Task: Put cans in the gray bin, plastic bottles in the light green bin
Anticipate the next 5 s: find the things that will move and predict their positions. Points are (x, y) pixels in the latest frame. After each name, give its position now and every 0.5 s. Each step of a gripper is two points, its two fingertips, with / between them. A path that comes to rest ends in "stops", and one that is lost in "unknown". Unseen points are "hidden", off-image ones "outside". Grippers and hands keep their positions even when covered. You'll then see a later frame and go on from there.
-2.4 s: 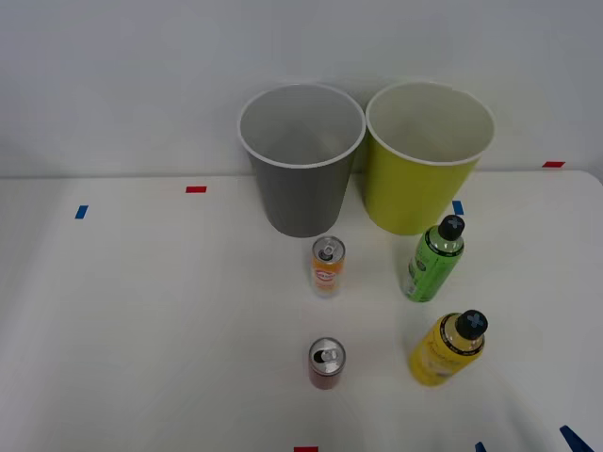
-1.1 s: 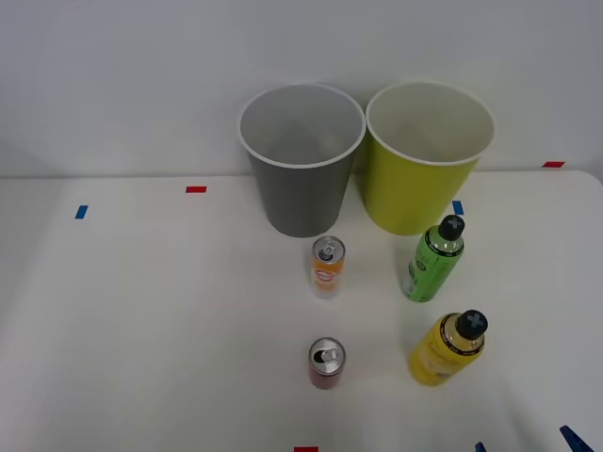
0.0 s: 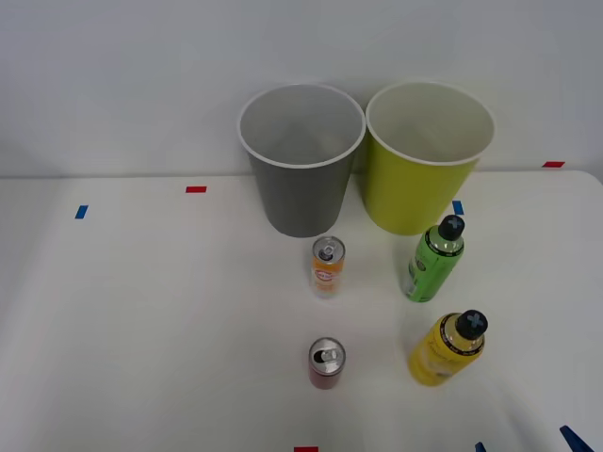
yellow plastic bottle: (448, 349) (448, 349) (448, 349) (448, 349) (448, 349) (448, 349) (448, 349) (448, 349) (449, 349) (457, 349) (470, 336)
robot's right gripper: (486, 450)/(564, 435) (486, 450)/(564, 435) (485, 448)/(562, 435) (478, 434)/(558, 418) (441, 389)/(517, 378) (418, 354)/(486, 342) (411, 333)/(476, 319) (412, 337)/(477, 321) (421, 334)/(467, 323) (441, 332)/(454, 329) (461, 324)/(474, 320)

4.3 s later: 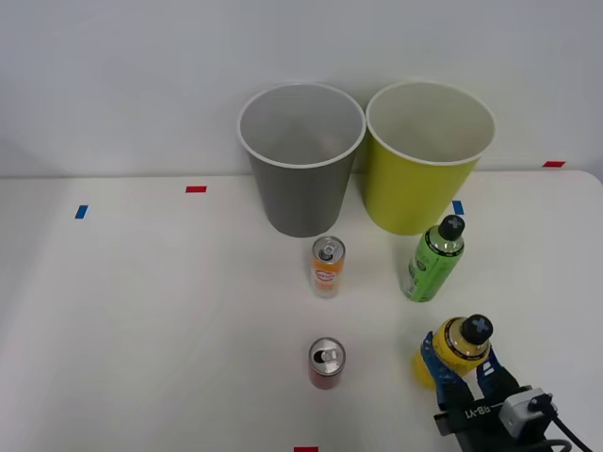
yellow plastic bottle: (452, 353) (466, 340) (473, 304) (467, 200) (475, 109) (465, 65) (460, 53) (459, 56) (412, 155) (408, 171) (413, 183)
robot's right gripper: (439, 332)/(455, 328) (451, 332)/(464, 329) (462, 288)/(474, 285) (456, 166)/(468, 167) (465, 78)/(476, 81) (464, 37)/(475, 41) (459, 22)/(471, 26) (454, 24)/(478, 29) (434, 22)/(496, 37) stops

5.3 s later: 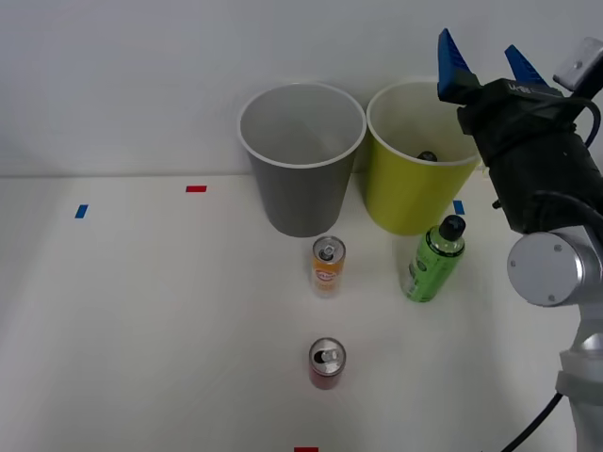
robot's right gripper: (450, 38)/(510, 53) (496, 131)/(561, 141) (524, 250)/(601, 255) (524, 342)/outside (554, 389)/outside (547, 442)/outside outside outside outside outside outside

